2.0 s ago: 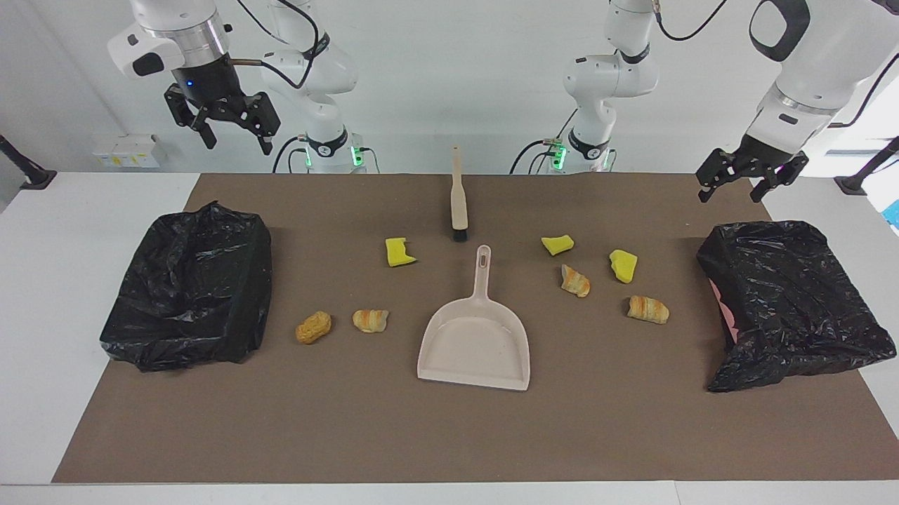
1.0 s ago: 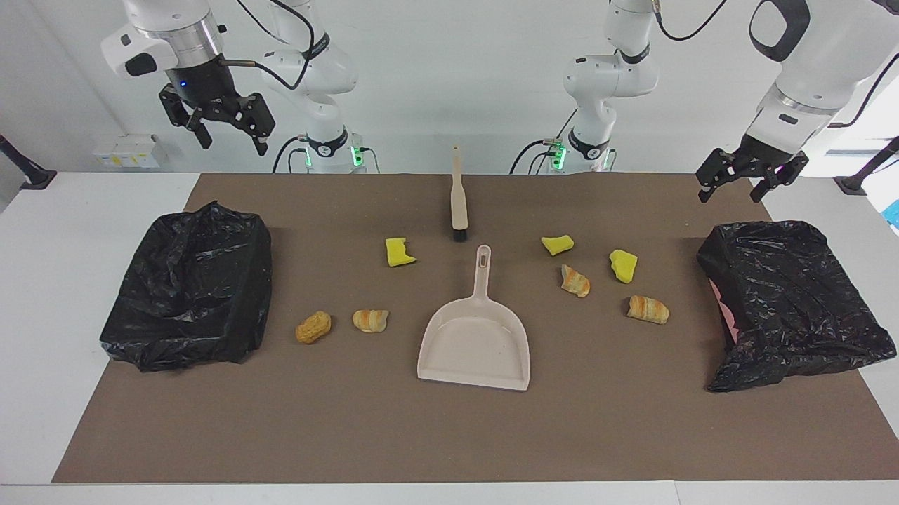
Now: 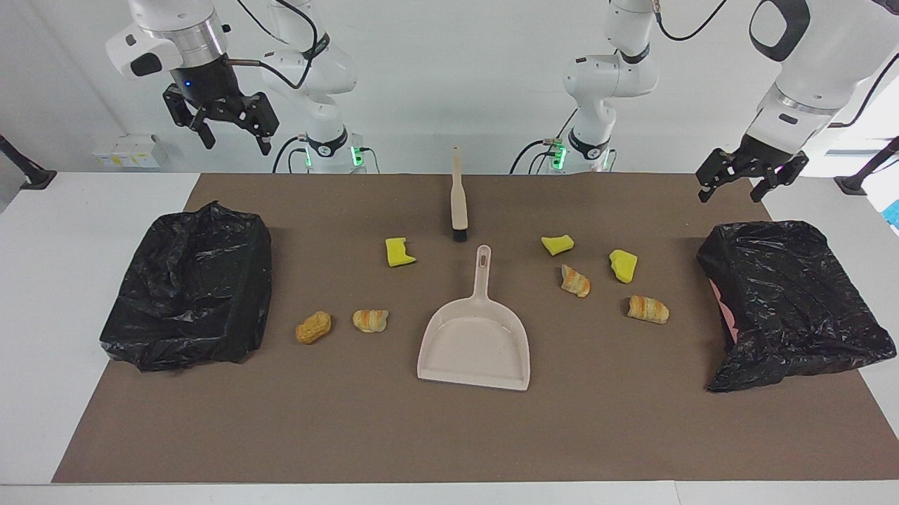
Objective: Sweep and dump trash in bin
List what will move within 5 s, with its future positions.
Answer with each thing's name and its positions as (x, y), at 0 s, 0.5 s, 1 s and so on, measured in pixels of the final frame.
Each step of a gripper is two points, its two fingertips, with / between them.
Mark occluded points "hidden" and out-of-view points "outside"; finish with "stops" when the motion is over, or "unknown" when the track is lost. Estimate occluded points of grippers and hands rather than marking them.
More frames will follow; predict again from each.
beige dustpan: (475, 335) (475, 335) (475, 335) (475, 335) (475, 335) (475, 335) (475, 336) (476, 337) (468, 328) (452, 310) (449, 303)
robot's left gripper: (706, 199)/(755, 198) (706, 199)/(755, 198) (706, 199)/(755, 198) (706, 199)/(755, 198) (689, 194)/(739, 196) (624, 196)/(669, 202) (576, 193)/(615, 203) (546, 191)/(581, 204) (491, 181)/(524, 190) (453, 178)/(485, 184) (452, 178)/(474, 182)
robot's right gripper: (217, 149)/(269, 155) (287, 194)/(338, 198) (379, 228)/(425, 235) (434, 250)/(476, 255) (457, 267)/(496, 271) (462, 274)/(494, 278) (473, 276)/(486, 277) (443, 272)/(456, 269) (393, 283)/(403, 274) (375, 294)/(380, 282) (378, 298)/(380, 285)

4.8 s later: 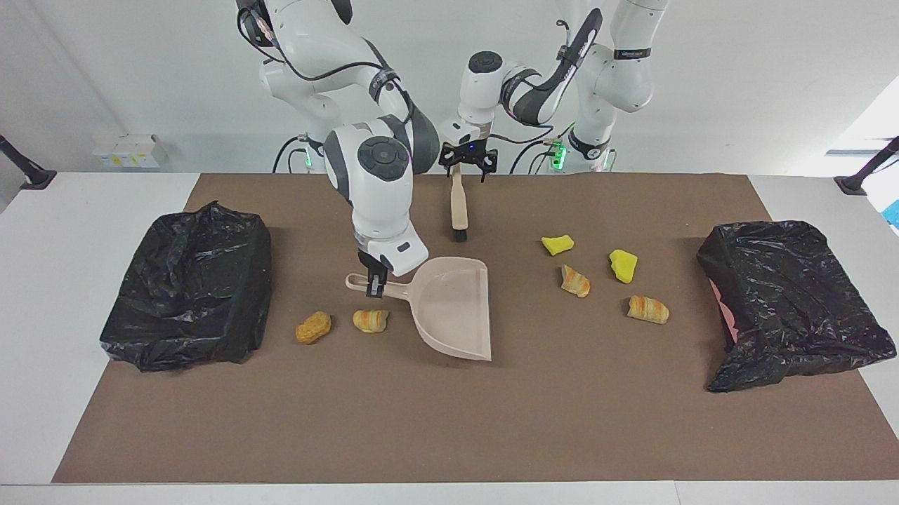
beige dustpan: (445, 304) (455, 301) (465, 298) (470, 295) stops
beige hand brush: (458, 199) (466, 201) (479, 204) (517, 220) (599, 250) (642, 260) (633, 262) (604, 265) (535, 262) (494, 254) (522, 233)
chunky yellow sponge piece: (622, 265) (622, 265) (622, 265) (622, 265) (622, 265) (622, 265) (610, 271) (586, 277) (518, 271) (473, 267) (471, 270)
curved croissant piece: (575, 281) (575, 281) (575, 281) (575, 281) (575, 281) (575, 281) (575, 281) (562, 281) (499, 284) (465, 293) (464, 296)
long striped bread roll: (648, 309) (648, 309) (648, 309) (648, 309) (648, 309) (648, 309) (640, 314) (618, 320) (565, 325) (548, 325) (548, 325)
robot's left gripper: (448, 176)/(479, 181) (458, 180)/(467, 181) (475, 179)/(484, 179) (529, 199)/(539, 199) (599, 225)/(609, 226) (650, 233)/(660, 233) (631, 235)/(640, 234) (579, 249)/(588, 247) (511, 236)/(520, 236) (473, 229)/(482, 229) (513, 212)/(522, 210)
robot's right gripper: (376, 297)/(378, 285) (389, 297)/(390, 285) (403, 297)/(403, 286) (407, 301)/(406, 290) (405, 295)/(404, 284) (406, 292)/(407, 281) stops

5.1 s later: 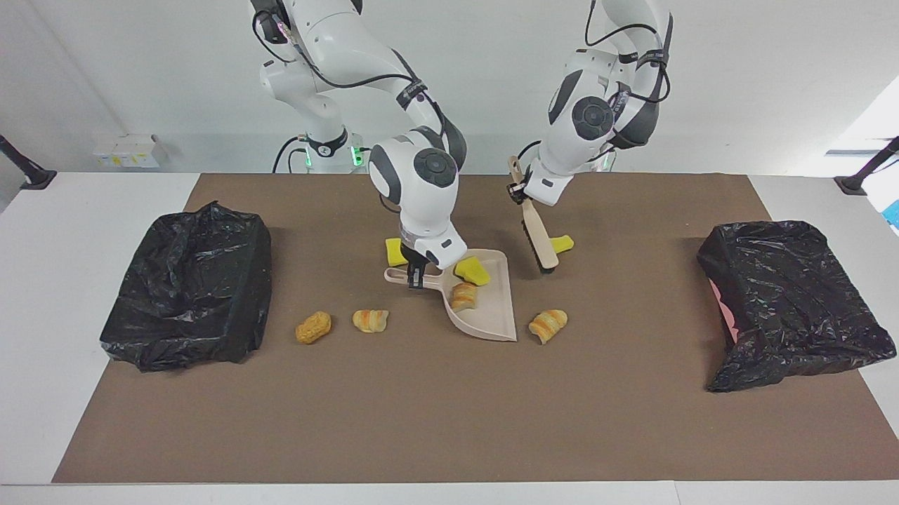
beige hand brush: (534, 224) (551, 202) (546, 223) (545, 236) (555, 267) (587, 285) (547, 292) (500, 270) (515, 264) (541, 261) (551, 278)
small yellow sponge piece: (558, 244) (556, 240) (553, 248) (549, 262) (549, 302) (570, 305) (529, 303) (484, 275) (494, 283) (513, 298) (515, 300)
long striped bread roll: (548, 325) (548, 325) (548, 325) (548, 325) (548, 325) (549, 327) (520, 324) (473, 310) stops
robot's left gripper: (518, 203)/(527, 200) (527, 189)/(533, 184) (524, 210)/(531, 206) (516, 232)/(524, 228) (548, 247)/(557, 246) (570, 269)/(580, 268) (547, 270)/(557, 272) (502, 242)/(511, 246) (525, 243)/(535, 246) (537, 232)/(548, 232) (542, 258)/(551, 258)

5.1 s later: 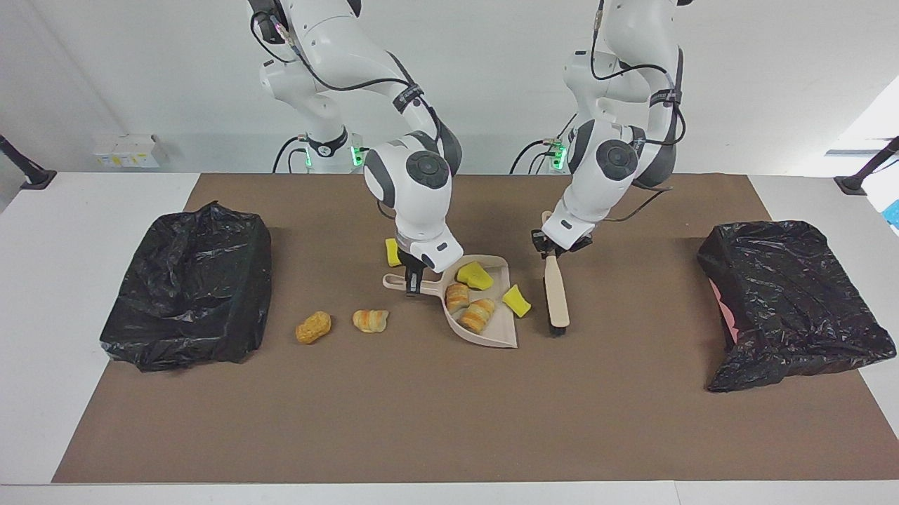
beige dustpan: (469, 297) (468, 299) (460, 305) (414, 309) (314, 278) (205, 243) (170, 239) (149, 251) (157, 249) (148, 237) (151, 238)
beige hand brush: (553, 283) (499, 267) (529, 279) (531, 276) (500, 249) (465, 219) stops
small yellow sponge piece: (515, 300) (485, 285) (488, 296) (448, 299) (349, 268) (239, 234) (205, 235) (190, 251) (217, 262) (229, 263) (230, 264)
chunky yellow sponge piece: (473, 275) (465, 275) (463, 282) (423, 283) (327, 252) (221, 217) (185, 215) (168, 227) (197, 231) (222, 233) hidden
curved croissant piece: (457, 296) (454, 297) (448, 305) (405, 309) (305, 279) (197, 244) (161, 240) (142, 250) (174, 252) (207, 260) hidden
long striped bread roll: (476, 314) (473, 316) (470, 322) (427, 327) (324, 296) (212, 260) (177, 256) (161, 270) (191, 279) (222, 296) (222, 299)
robot's left gripper: (529, 255)/(539, 256) (492, 240)/(501, 240) (518, 254)/(527, 253) (514, 249)/(523, 248) (462, 218)/(471, 218) (455, 198)/(464, 198) (452, 200)/(471, 200) (474, 225)/(505, 222) (530, 266)/(564, 267) (605, 283)/(645, 288) (670, 258)/(714, 261)
robot's right gripper: (410, 296)/(411, 285) (405, 298)/(405, 287) (400, 304)/(401, 293) (357, 309)/(359, 297) (246, 278)/(252, 265) (134, 245)/(141, 233) (71, 237)/(77, 225) (62, 242)/(67, 229) (75, 222)/(82, 210) (79, 198)/(86, 186) (45, 171)/(54, 159)

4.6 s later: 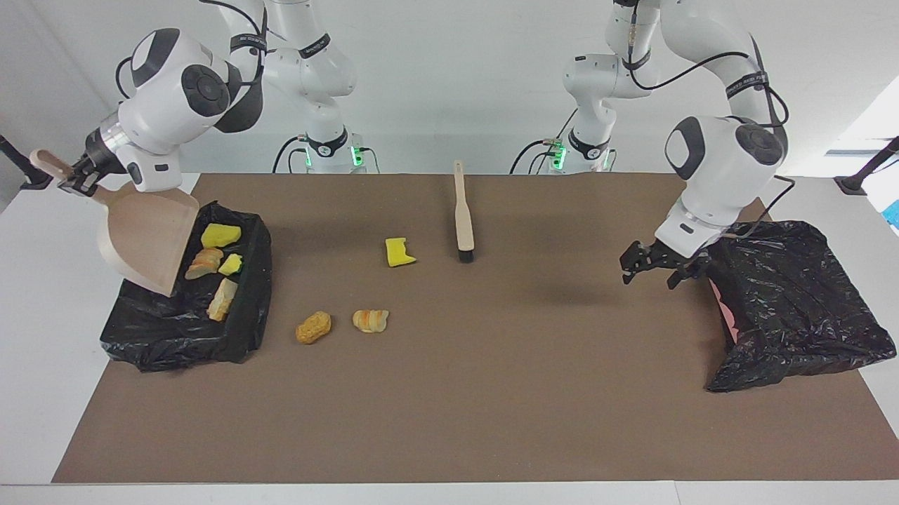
beige dustpan: (139, 234) (155, 240) (171, 245) (256, 279) (369, 352) (410, 358) (470, 346) (473, 353) stops
robot's left gripper: (629, 281)/(670, 286) (676, 245)/(721, 248) (693, 211)/(740, 212) (694, 210)/(741, 212) (694, 207)/(741, 209) (695, 208)/(742, 208) (695, 208)/(742, 208) (695, 208)/(742, 208) (695, 208)/(742, 208) (694, 208)/(742, 208) (653, 216)/(702, 221)
robot's right gripper: (67, 189)/(74, 177) (54, 176)/(64, 164) (134, 210)/(145, 201) (234, 230)/(250, 225) (341, 272)/(357, 270) (435, 280)/(449, 281) (469, 278)/(482, 278) (464, 291)/(478, 291) (464, 293)/(481, 293) (456, 281)/(488, 281) (438, 209)/(480, 209)

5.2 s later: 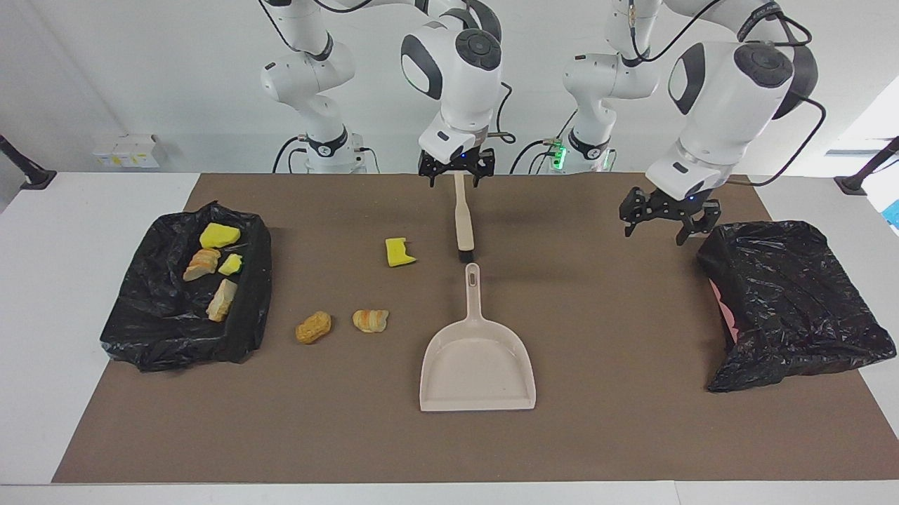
beige dustpan: (476, 359) (476, 359) (476, 359) (476, 359) (476, 359) (476, 359) (486, 364) (493, 367) (524, 366) (523, 334) (501, 300)
beige hand brush: (462, 217) (462, 217) (462, 217) (462, 217) (462, 217) (395, 223) (332, 263) (295, 287) (285, 297) (381, 278) (369, 250)
golden oval bread piece: (313, 327) (313, 327) (313, 327) (313, 327) (313, 327) (313, 327) (313, 327) (313, 327) (313, 327) (400, 300) (403, 296)
short striped croissant piece: (371, 320) (371, 320) (371, 320) (371, 320) (371, 320) (371, 320) (371, 320) (371, 320) (371, 320) (412, 324) (412, 324)
robot's left gripper: (629, 235)/(677, 242) (571, 288)/(614, 297) (497, 291)/(538, 296) (455, 282)/(494, 283) (459, 289)/(498, 290) (466, 293)/(493, 294) (474, 296)/(487, 296) (514, 300)/(528, 301) (560, 298)/(573, 305) (579, 294)/(586, 305) (559, 276)/(563, 287)
robot's right gripper: (433, 185)/(473, 186) (438, 176)/(473, 175) (440, 182)/(471, 183) (454, 183)/(467, 183) (456, 181)/(465, 182) (404, 183)/(414, 185) (332, 223)/(342, 226) (293, 246)/(304, 248) (323, 247)/(334, 248) (376, 233)/(386, 234) (380, 207)/(390, 210)

